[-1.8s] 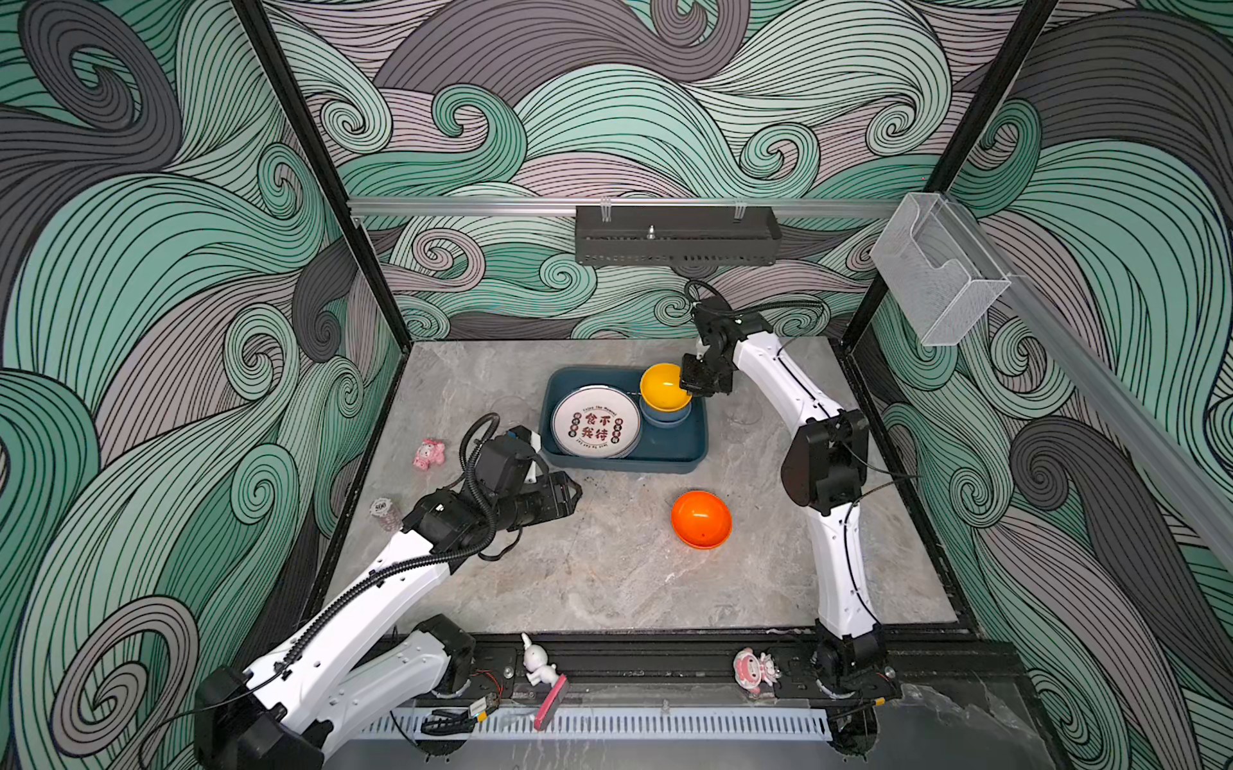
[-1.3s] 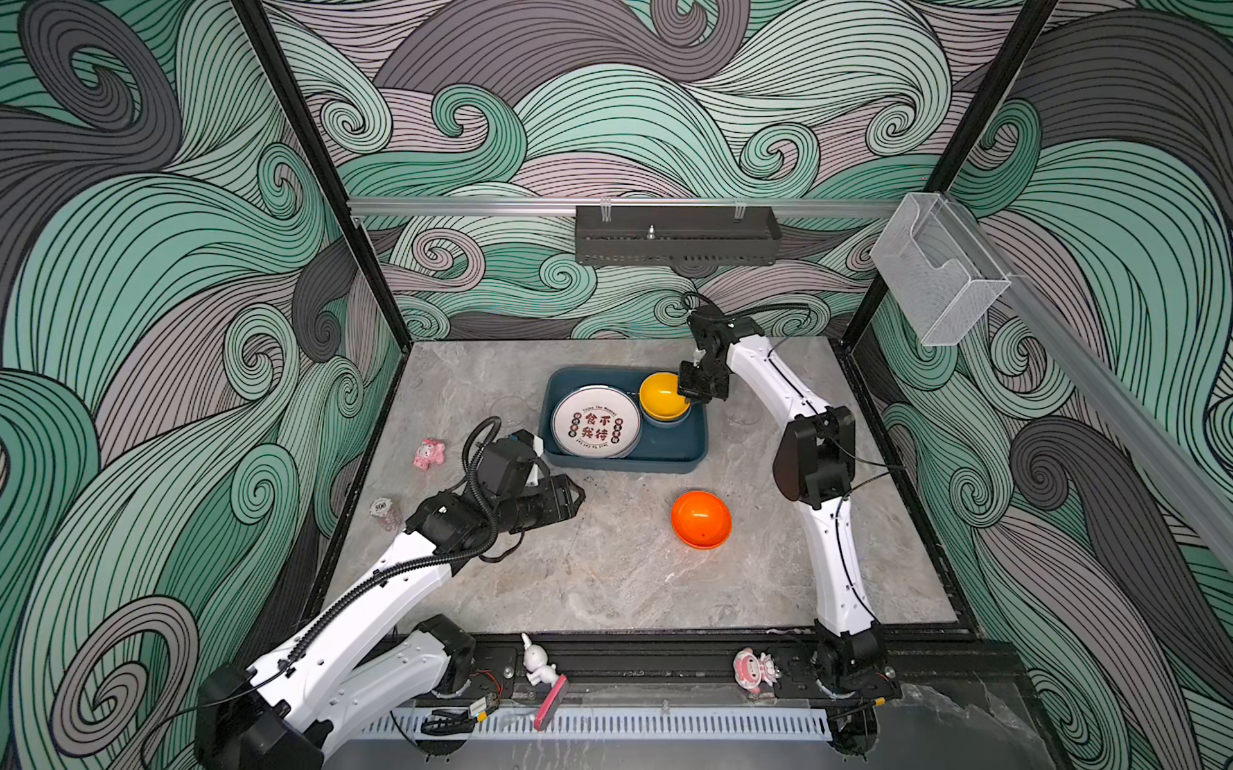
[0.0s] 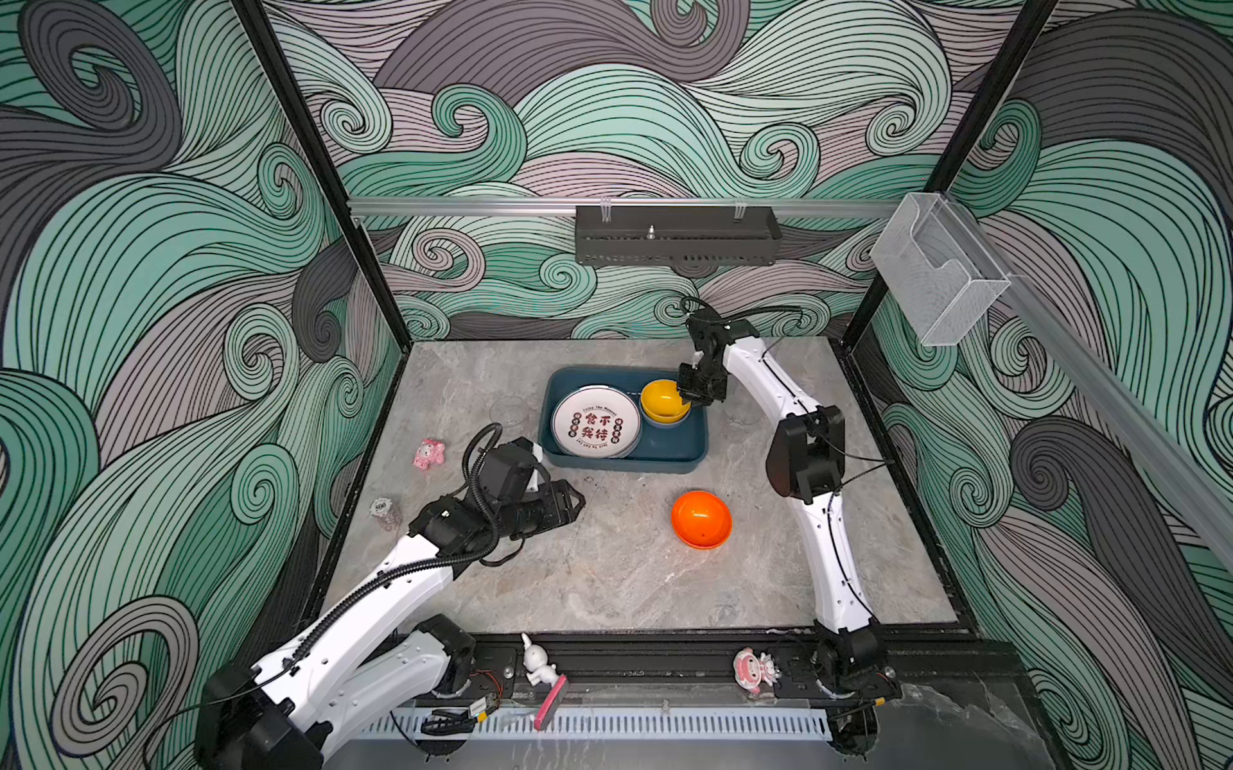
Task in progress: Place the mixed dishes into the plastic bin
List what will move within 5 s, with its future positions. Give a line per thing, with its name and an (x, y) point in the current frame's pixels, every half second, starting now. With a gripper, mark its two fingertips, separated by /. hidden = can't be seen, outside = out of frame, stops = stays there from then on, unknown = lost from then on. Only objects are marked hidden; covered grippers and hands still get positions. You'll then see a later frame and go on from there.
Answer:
orange bowl: (701, 518) (701, 518) (701, 518) (701, 518) (701, 518) (700, 518) (699, 520) (701, 505) (692, 469) (680, 427) (670, 395)
robot's left gripper: (556, 509)/(583, 499) (557, 507)/(584, 498) (575, 500)/(602, 493) (604, 504)/(630, 499) (625, 516)/(652, 516) (625, 518)/(651, 520) (622, 518)/(649, 519) (610, 516)/(637, 516) (584, 509)/(612, 505) (559, 512)/(588, 506) (546, 516)/(576, 509)
robot's right gripper: (685, 401)/(692, 403) (692, 389)/(701, 391) (703, 420)/(716, 423) (723, 475)/(738, 479) (726, 517)/(741, 522) (719, 525)/(729, 529) (721, 530)/(722, 530) (724, 512)/(725, 512) (718, 478)/(719, 478) (702, 434)/(703, 434) (693, 400)/(694, 400)

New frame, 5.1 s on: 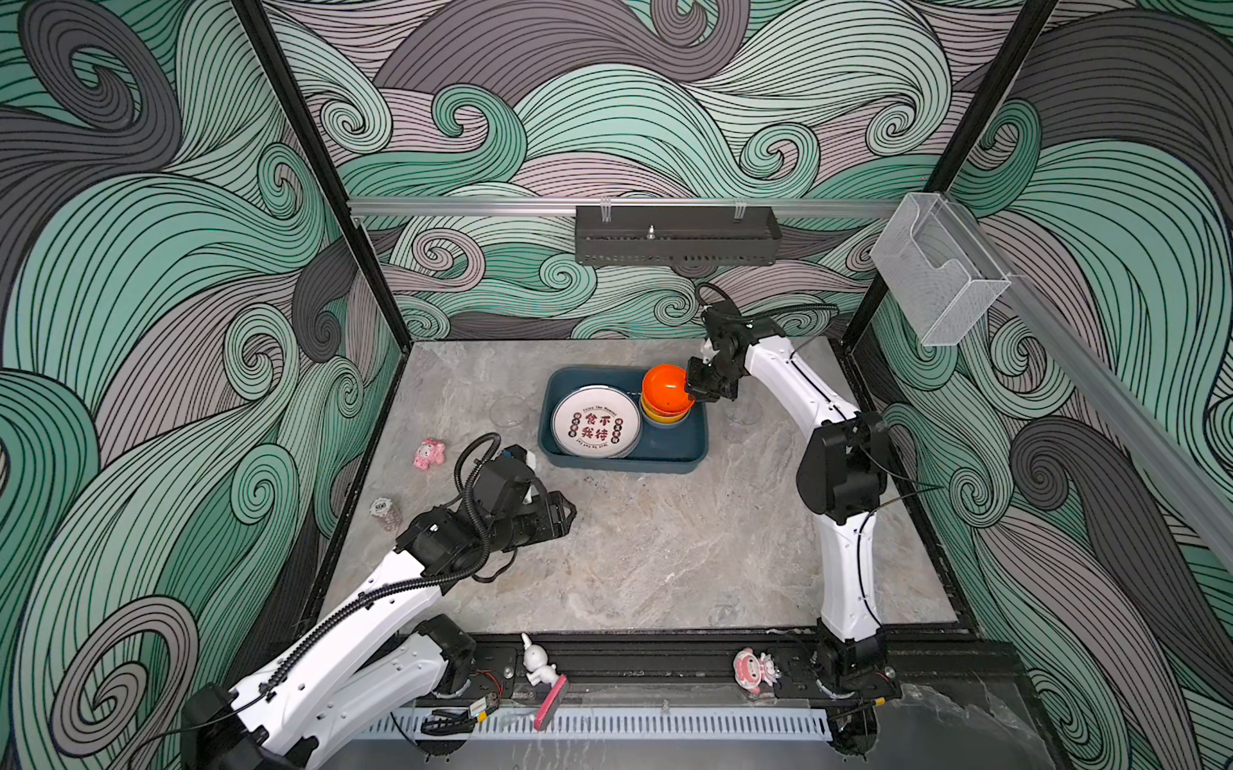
robot's left gripper: (544, 517)/(574, 509) (541, 517)/(571, 509) (539, 522)/(568, 513) (538, 524)/(567, 515) (534, 520)/(563, 511) (523, 507)/(552, 495) (518, 497)/(547, 483) (508, 482)/(534, 467) (486, 449)/(510, 432) (479, 432)/(501, 412) (487, 433)/(502, 420)
robot's right gripper: (692, 397)/(693, 397) (690, 402)/(692, 403) (689, 402)/(690, 403) (685, 400)/(693, 403) (692, 388)/(701, 391) (699, 393)/(709, 396) (704, 416)/(715, 420) (696, 449)/(710, 452) (685, 486)/(700, 487) stops

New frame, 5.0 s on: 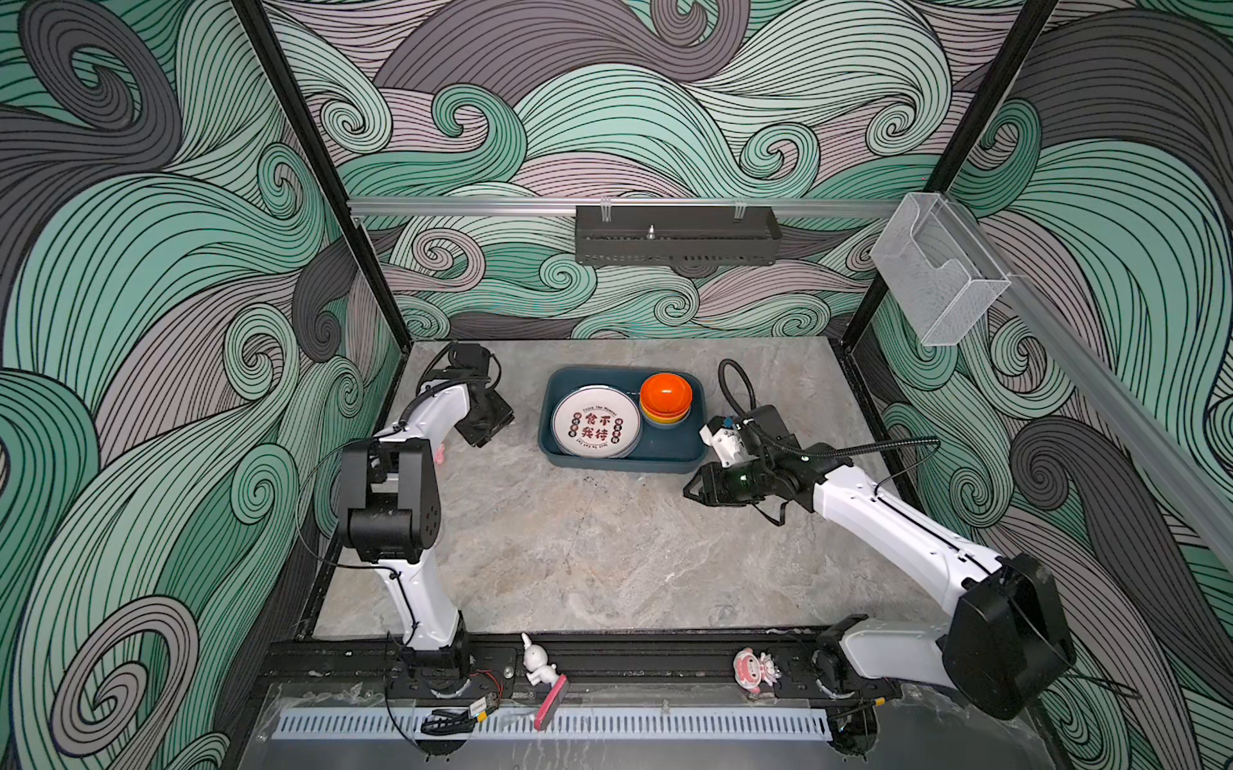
clear plastic cup: (503, 427) (503, 427) (505, 418) (520, 412) (561, 425) (602, 449) (614, 460) (613, 462) (613, 468) (636, 450) (669, 425)
robot's left gripper: (487, 433)/(502, 420) (493, 429)/(497, 425) (488, 420)/(488, 420) (496, 419)/(496, 419) (539, 434)/(540, 434) (576, 457)/(577, 457) (591, 461)/(591, 461) (589, 460)/(590, 460) (591, 448)/(599, 446) (580, 451)/(596, 447) (566, 464)/(586, 458)
robot's right gripper: (684, 493)/(698, 494) (684, 494)/(698, 495) (685, 494)/(698, 495) (682, 459)/(696, 460) (661, 438)/(679, 439) (629, 441)/(647, 439) (619, 446)/(636, 444) (623, 449)/(630, 448) (637, 453)/(638, 453) (659, 437)/(660, 437) (693, 417)/(694, 417)

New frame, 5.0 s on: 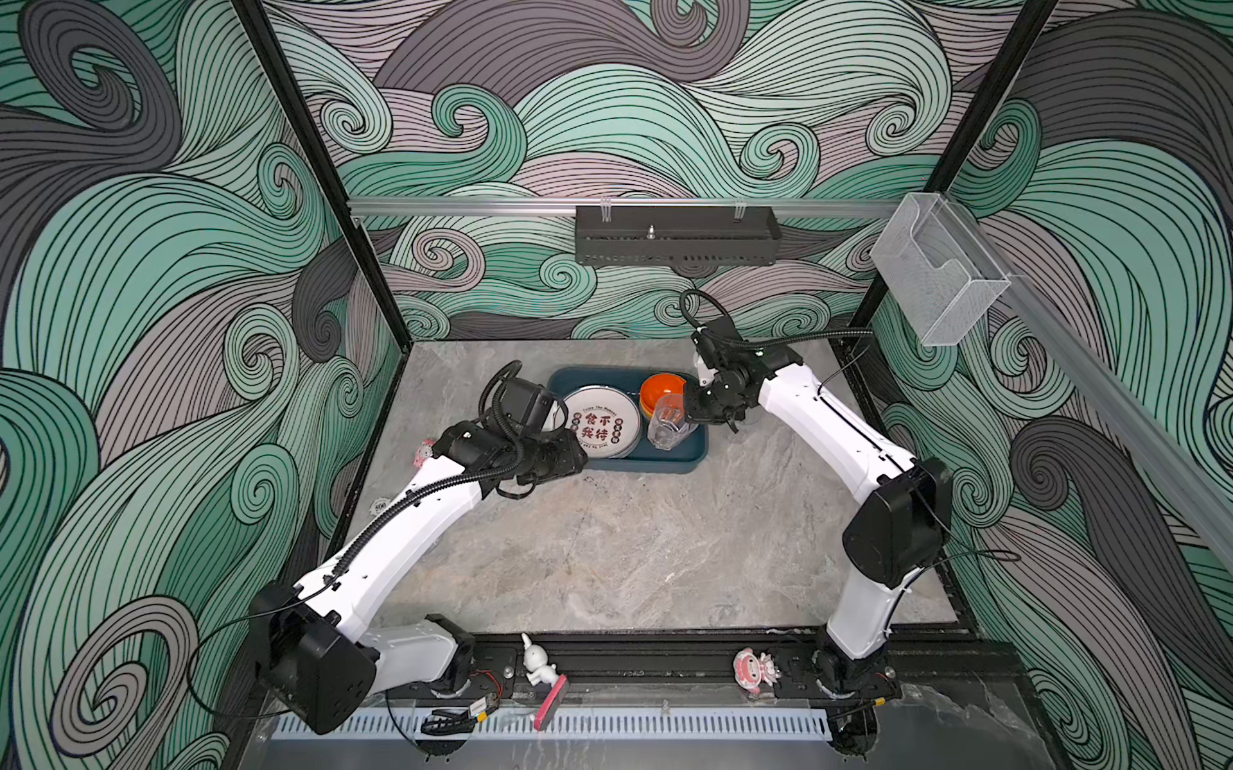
robot's left gripper: (566, 464)/(586, 458) (559, 470)/(579, 463) (556, 474)/(576, 468) (553, 478)/(573, 470) (551, 481)/(571, 473) (540, 483)/(560, 475) (483, 507)/(511, 487) (428, 562)/(450, 519) (421, 570)/(433, 528) (425, 563)/(431, 537) (436, 543)/(437, 540)
robot's right gripper: (693, 417)/(694, 417) (698, 420)/(699, 420) (695, 432)/(696, 432) (696, 433)/(697, 433) (692, 437)/(698, 437) (693, 429)/(705, 430) (698, 429)/(710, 430) (690, 449)/(703, 451) stops

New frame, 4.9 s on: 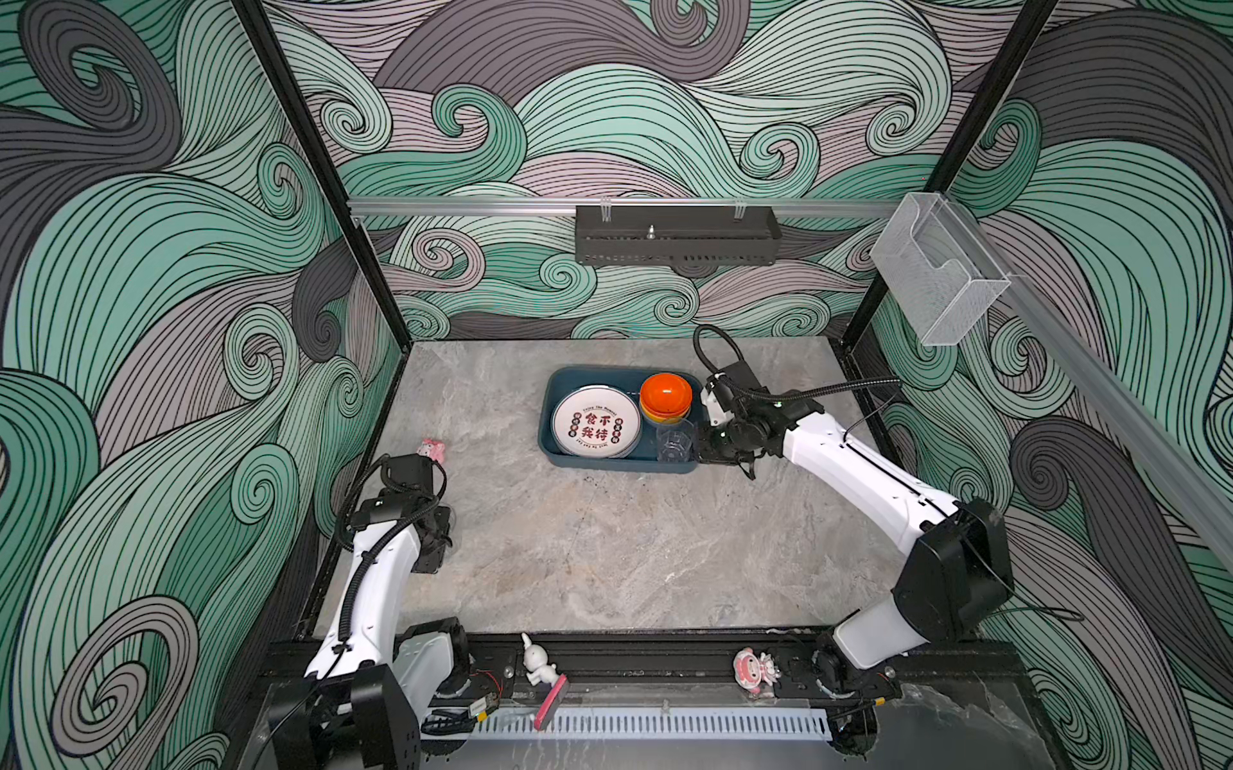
clear plastic cup: (435, 533) (468, 510) (512, 474) (558, 464) (589, 462) (596, 468) (600, 471) (609, 477) (635, 461) (669, 433) (672, 433)
robot's left gripper: (432, 548)/(434, 540) (461, 527)/(461, 527) (498, 482)/(498, 481) (545, 464)/(546, 463) (565, 467)/(566, 467) (576, 473)/(576, 472) (580, 474)/(581, 474) (583, 462)/(590, 460) (564, 463)/(583, 458) (556, 478)/(580, 471) (559, 484)/(582, 475)
robot's right gripper: (691, 453)/(704, 454) (693, 450)/(706, 451) (689, 446)/(705, 447) (661, 444)/(678, 444) (626, 453)/(643, 452) (610, 461)/(626, 460) (616, 463)/(623, 462) (626, 460)/(629, 459) (659, 450)/(660, 450) (694, 425)/(695, 425) (706, 414)/(708, 414)

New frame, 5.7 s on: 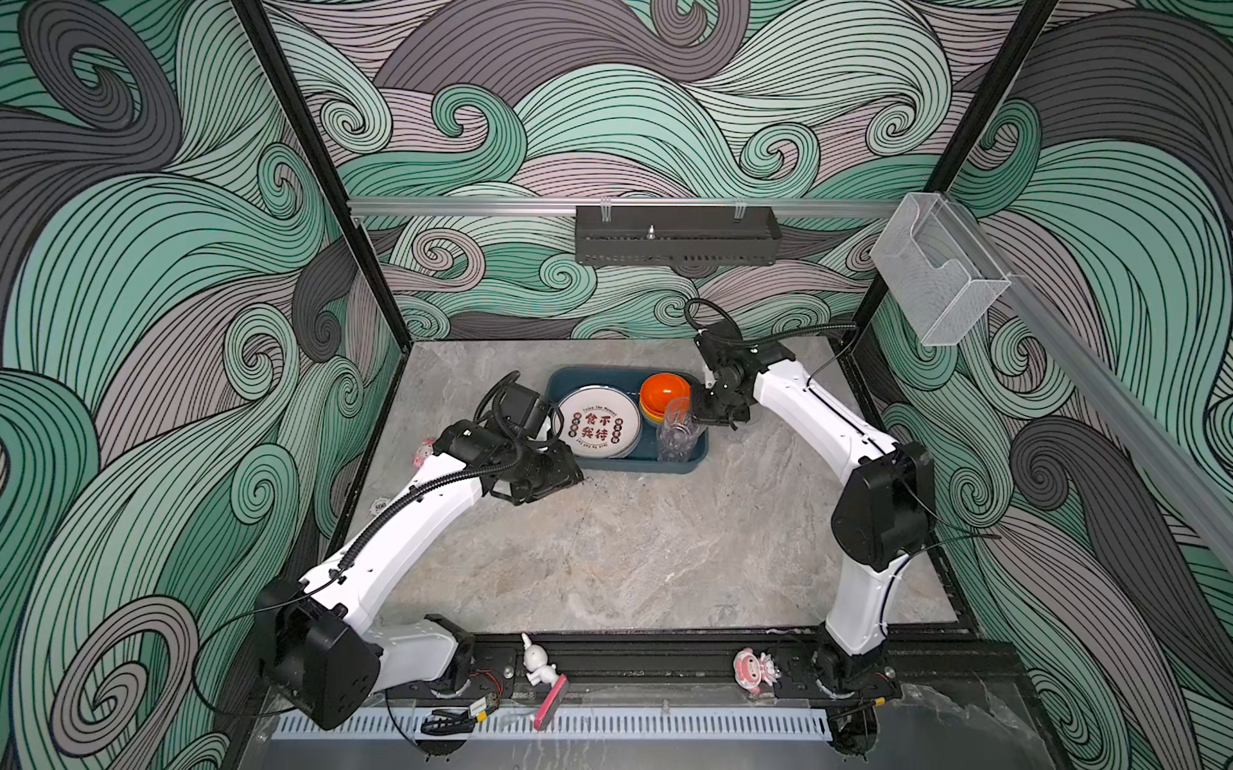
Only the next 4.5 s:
robot's left gripper: (559, 485)/(581, 476) (560, 488)/(582, 479) (561, 494)/(583, 485) (565, 493)/(587, 483) (581, 480)/(607, 468) (602, 481)/(627, 473) stops
robot's right gripper: (704, 420)/(706, 420) (703, 424)/(704, 424) (700, 425)/(702, 425) (695, 423)/(707, 423) (725, 402)/(746, 406) (755, 412)/(777, 422) (755, 416)/(772, 427) (752, 422)/(762, 427) (758, 426)/(759, 427) (773, 419)/(775, 420)

